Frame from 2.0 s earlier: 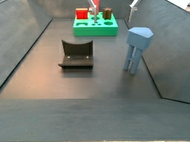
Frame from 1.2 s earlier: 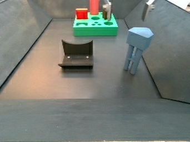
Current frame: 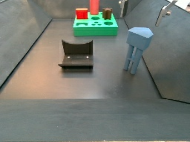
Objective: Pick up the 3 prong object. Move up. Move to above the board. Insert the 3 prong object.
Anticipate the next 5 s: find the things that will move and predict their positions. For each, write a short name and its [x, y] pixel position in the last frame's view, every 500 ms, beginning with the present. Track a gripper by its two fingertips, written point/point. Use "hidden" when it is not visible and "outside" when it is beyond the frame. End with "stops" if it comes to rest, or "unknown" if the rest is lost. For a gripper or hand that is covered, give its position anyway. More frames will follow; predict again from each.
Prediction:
blue three-prong object: [137, 47] [137, 47] [137, 47] [137, 47] [137, 47] [139, 49] [140, 48] [140, 43] [142, 33] [140, 17] [139, 4]
gripper: [125, 17]/[154, 24] [126, 17]/[154, 26] [127, 24]/[154, 33] [129, 30]/[154, 39] [129, 37]/[152, 48] [135, 42]/[145, 47] [136, 43]/[146, 48] [135, 39]/[145, 44] [138, 25]/[149, 30] [136, 9]/[147, 13] outside

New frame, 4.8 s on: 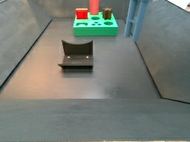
blue three-prong object: [138, 6] [140, 2] [131, 0] hidden hidden hidden [101, 0] [98, 0] [98, 1] [98, 4] [97, 7]

